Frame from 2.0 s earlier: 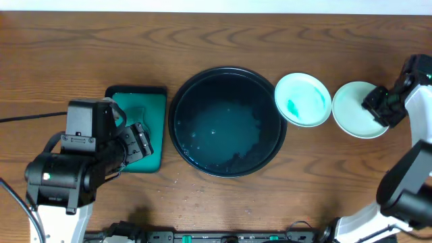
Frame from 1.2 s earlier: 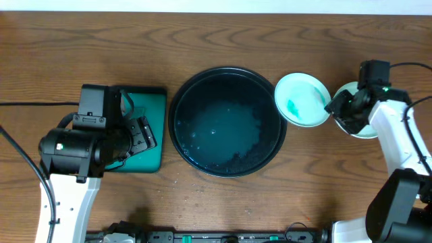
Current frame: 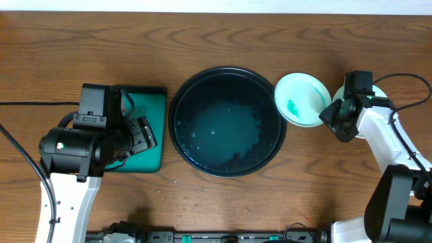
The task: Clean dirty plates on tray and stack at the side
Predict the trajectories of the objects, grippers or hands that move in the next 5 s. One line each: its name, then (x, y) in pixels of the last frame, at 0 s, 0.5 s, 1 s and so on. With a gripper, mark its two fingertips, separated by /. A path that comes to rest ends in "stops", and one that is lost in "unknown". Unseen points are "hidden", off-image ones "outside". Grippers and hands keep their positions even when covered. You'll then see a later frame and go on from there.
mint plate with green smear: (303, 100) (302, 99) (301, 98) (292, 96) (278, 94) (240, 109) (227, 116) (218, 121) (215, 122) (212, 122) (211, 122)
robot's right gripper: (327, 119)/(337, 131) (323, 112)/(330, 122) (319, 109)/(325, 117) (322, 119)/(322, 119) (301, 110)/(301, 110) (270, 112)/(270, 112) (253, 129)/(258, 131) (240, 136)/(246, 136) (232, 150)/(237, 147) (220, 147)/(227, 144) (226, 110)/(246, 101)

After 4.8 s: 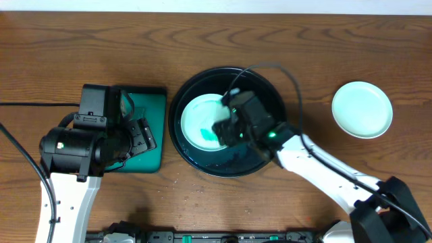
mint plate with green smear: (211, 122) (211, 122) (211, 122) (210, 123) (209, 121) (225, 122) (230, 129) (228, 128) (227, 127) stops
robot's left gripper: (121, 149)/(150, 136) (121, 149)/(150, 136) (121, 148)/(150, 135) (121, 148)/(150, 136) (121, 148)/(150, 136) (121, 148)/(150, 136) (123, 145)/(143, 137) (121, 130)/(139, 123) (122, 128)/(138, 120) (127, 130)/(143, 123) (137, 131)/(139, 130)
robot's right gripper: (213, 128)/(233, 121) (226, 90)/(244, 79) (222, 103)/(233, 96) (223, 106)/(230, 103) (230, 108)/(230, 108) (260, 124)/(260, 124) (259, 135)/(259, 135) (257, 133)/(257, 133) (257, 133)/(257, 133) (253, 133)/(253, 133) (253, 134)/(253, 134)

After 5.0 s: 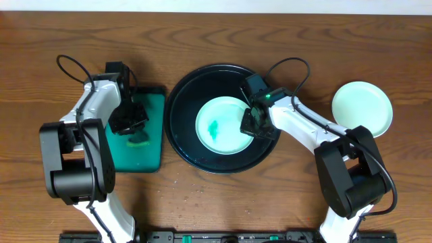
green sponge: (136, 128) (140, 111) (120, 84) (112, 73) hidden (155, 123) (187, 121) (210, 125) (213, 126) (218, 122) (215, 125)
robot's left gripper: (137, 131)/(139, 130) (138, 112)/(140, 111) (114, 90)/(117, 90) (109, 90)/(112, 89) (131, 114)/(133, 113) (142, 127)/(144, 126) (195, 118)/(196, 117) (210, 131)/(211, 131) (235, 129)/(236, 128) (234, 127)/(236, 126) (195, 123)/(197, 122)

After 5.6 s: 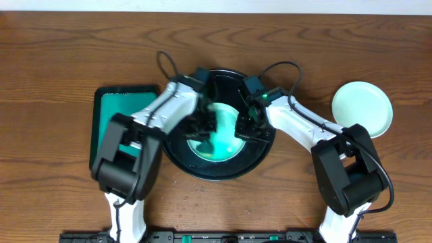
green sponge: (204, 136) (219, 136) (229, 135) (218, 128) (190, 122) (149, 119) (131, 127) (132, 132) stops
robot's left gripper: (206, 142)/(208, 142) (236, 141)/(237, 140) (237, 137)/(239, 137) (221, 128)/(222, 127) (188, 124)/(190, 124) (144, 117)/(146, 116) (128, 131)/(130, 130) (123, 138)/(139, 129) (113, 126)/(140, 112) (109, 149)/(139, 136) (110, 155)/(140, 141)
robot's right gripper: (245, 140)/(245, 140) (249, 140)/(249, 140) (249, 140)/(249, 140) (249, 140)/(249, 140) (248, 141)/(248, 141) (248, 141)/(248, 141) (248, 141)/(248, 141) (248, 141)/(248, 141) (247, 140)/(247, 140) (245, 130)/(245, 130) (255, 137)/(255, 137)

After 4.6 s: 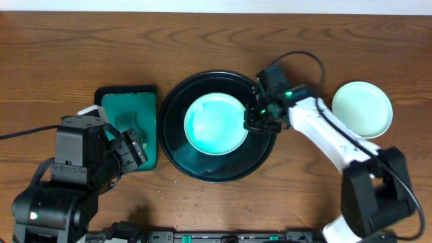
mint plate with green smear: (217, 124) (223, 136) (212, 125) (221, 116) (233, 110) (242, 110) (239, 112) (236, 115) (240, 114) (244, 113) (238, 114)
robot's right gripper: (246, 127)/(246, 127) (254, 142)/(254, 142) (243, 126)/(243, 126) (249, 107)/(249, 107) (263, 104)/(263, 104) (271, 98)/(271, 98) (255, 96)/(255, 96) (248, 100)/(248, 100) (242, 103)/(242, 103) stops

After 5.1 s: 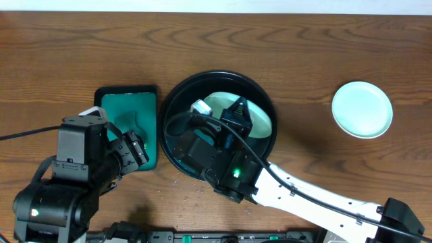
mint plate with green smear: (237, 115) (234, 120) (238, 122) (239, 120) (240, 119) (231, 124) (290, 109) (349, 94) (362, 97) (363, 104) (360, 106)
robot's left gripper: (110, 155)/(140, 141) (110, 155)/(140, 141) (110, 155)/(140, 141) (69, 165)/(98, 142) (51, 178)/(76, 150) stops
robot's right gripper: (243, 100)/(243, 100) (240, 107)/(240, 107) (243, 108)/(243, 108) (245, 107)/(245, 107) (245, 105)/(245, 105) (239, 112)/(239, 112) (275, 94)/(275, 94) (365, 105)/(365, 105) (403, 137)/(403, 137) (386, 142)/(386, 142) (360, 115)/(372, 137)

